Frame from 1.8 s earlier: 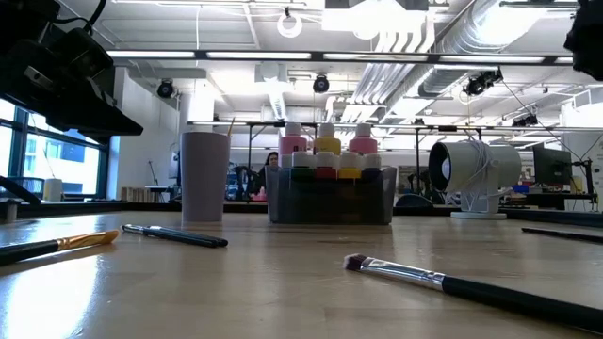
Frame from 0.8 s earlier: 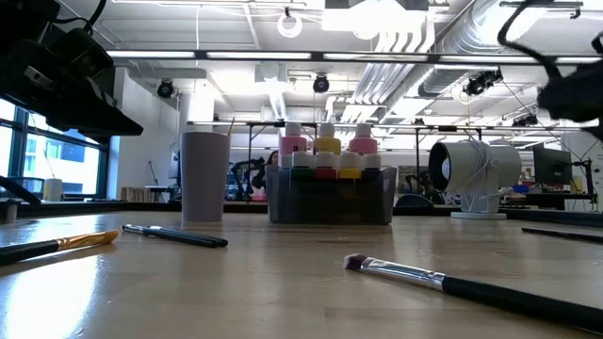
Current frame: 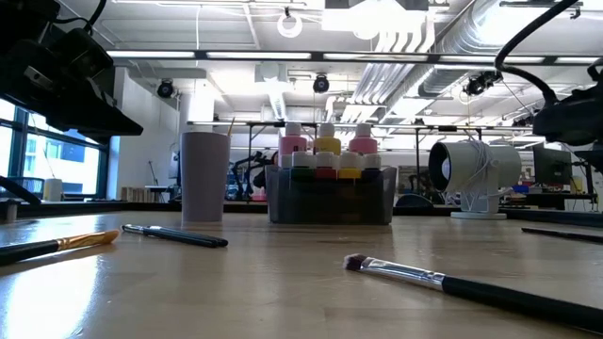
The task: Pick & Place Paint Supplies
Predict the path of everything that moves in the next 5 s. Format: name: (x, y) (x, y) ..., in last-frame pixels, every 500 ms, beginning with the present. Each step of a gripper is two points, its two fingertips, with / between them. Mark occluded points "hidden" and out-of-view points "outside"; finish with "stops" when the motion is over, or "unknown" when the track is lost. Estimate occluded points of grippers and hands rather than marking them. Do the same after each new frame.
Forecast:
thin black paintbrush: (584, 237) (569, 236) (551, 222) (518, 160) (470, 129) (403, 99) (333, 65) (303, 63) (282, 69) (260, 75) (267, 72)
robot's left gripper: (139, 134)/(139, 134) (139, 134)/(139, 134) (139, 134)/(139, 134) (139, 134)/(139, 134) (139, 134)/(139, 134) (139, 133)/(139, 133) (139, 133)/(139, 133) (139, 133)/(139, 133) (139, 133)/(139, 133) (143, 109)/(143, 109) (154, 85)/(153, 81)
robot's right gripper: outside outside outside (583, 162)/(583, 162) (515, 140)/(515, 140) (451, 127)/(451, 127) (363, 75)/(363, 75) (330, 102)/(330, 102) (307, 73)/(307, 73) (303, 89)/(303, 89) (323, 89)/(323, 89)

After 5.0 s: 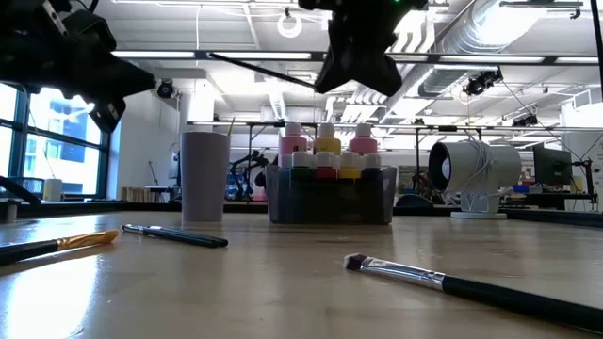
thin black paintbrush: (267, 72) (239, 79) (235, 73) (231, 69) (228, 76) (226, 83) (227, 80) (232, 70) (237, 59) hidden hidden
robot's left gripper: (154, 85)/(153, 81) (164, 91)/(158, 64) (186, 108)/(184, 78) (200, 95)/(199, 54) (198, 101)/(198, 63) (198, 90)/(198, 85) (197, 87)/(197, 85) (196, 86)/(196, 84) (213, 94)/(212, 93) (231, 40)/(231, 38) outside
robot's right gripper: (323, 89)/(323, 89) (305, 94)/(305, 94) (280, 94)/(280, 93) (281, 87)/(281, 87) (281, 91)/(281, 90) (279, 90)/(279, 90) (284, 77)/(284, 77) (285, 52)/(284, 47) (353, 33)/(354, 26) (417, 99)/(417, 99) (399, 145)/(399, 145)

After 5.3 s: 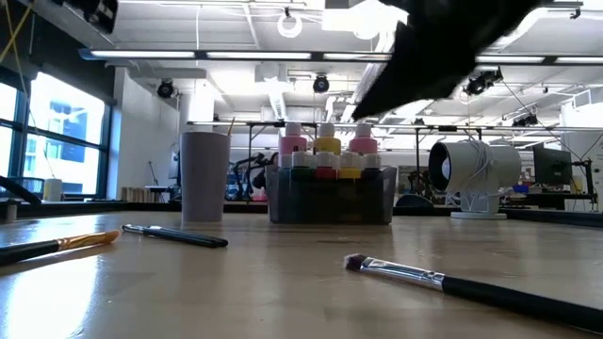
thin black paintbrush: hidden (121, 20) (124, 18) (125, 19) (126, 21) (126, 22) (128, 24) (135, 33) (145, 41) (149, 47) (151, 51)
robot's left gripper: outside (132, 39)/(131, 38) (137, 38)/(136, 37) (137, 36)/(136, 35) (137, 41)/(136, 41) (137, 42)/(136, 42) (137, 44)/(136, 43) (148, 62)/(147, 61) (156, 65)/(155, 64) (162, 67)/(161, 66) (163, 71)/(161, 70)
robot's right gripper: (354, 118)/(354, 118) (253, 20)/(253, 20) (247, 3)/(247, 3) (215, 8)/(215, 8) outside outside/(191, 8) outside/(160, 13) outside/(154, 13) (149, 7)/(159, 21) (152, 12)/(156, 18) (154, 16)/(155, 17)

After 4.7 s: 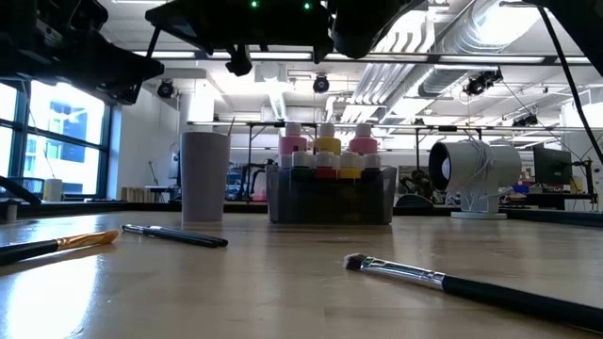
thin black paintbrush: (151, 49) (151, 52) (161, 59) (185, 72) (208, 95) (218, 122) hidden hidden hidden hidden hidden
robot's left gripper: (162, 68)/(161, 67) (165, 75)/(163, 72) (169, 79)/(160, 71) (168, 78)/(158, 70) (163, 81)/(152, 74) (164, 84)/(155, 78) (164, 84)/(155, 78) (163, 87)/(155, 81) (163, 101)/(157, 98) stops
robot's right gripper: (153, 14)/(154, 15) (155, 18)/(155, 18) (155, 28)/(155, 29) (186, 41)/(186, 41) (203, 64)/(203, 65) (213, 100)/(214, 100) (209, 97)/(217, 102) (238, 37)/(241, 49) (343, 46)/(346, 53) (358, 9)/(358, 9) (322, 7)/(322, 7)

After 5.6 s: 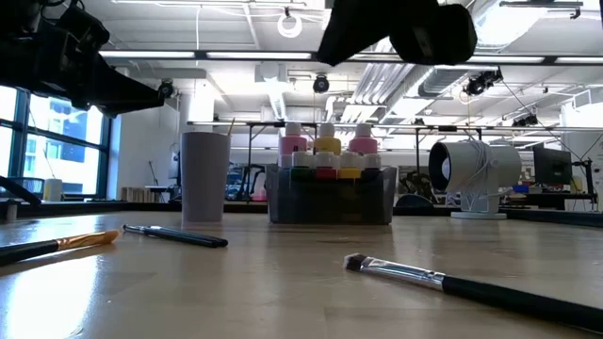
robot's right gripper: (325, 62)/(326, 62) (347, 138)/(348, 139) (339, 125)/(339, 126) (320, 129)/(336, 145) (337, 218)/(354, 226) (350, 258)/(367, 264) (340, 244)/(355, 250) (328, 202)/(344, 213) (316, 189)/(328, 199) (311, 156)/(316, 161) (309, 173)/(309, 173)

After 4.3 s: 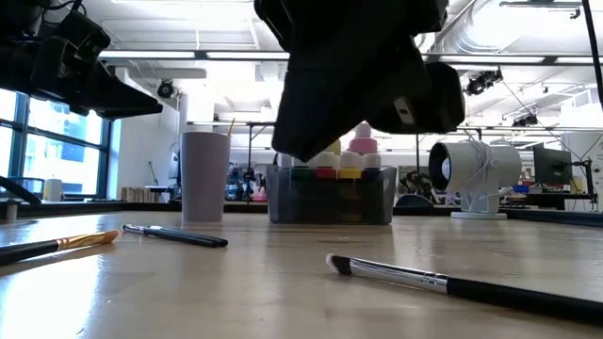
black brush with silver ferrule: (490, 294) (490, 294) (490, 294) (490, 294) (490, 294) (490, 294) (491, 293) (484, 250) (412, 89) (293, 58) (199, 43)
robot's right gripper: (286, 148)/(292, 154) (305, 197)/(306, 198) (327, 170)/(328, 170) (322, 170)/(340, 181) (346, 229)/(361, 233) (322, 230)/(339, 235) (337, 279)/(349, 279) (345, 251)/(345, 251) (274, 49)/(274, 49) outside outside

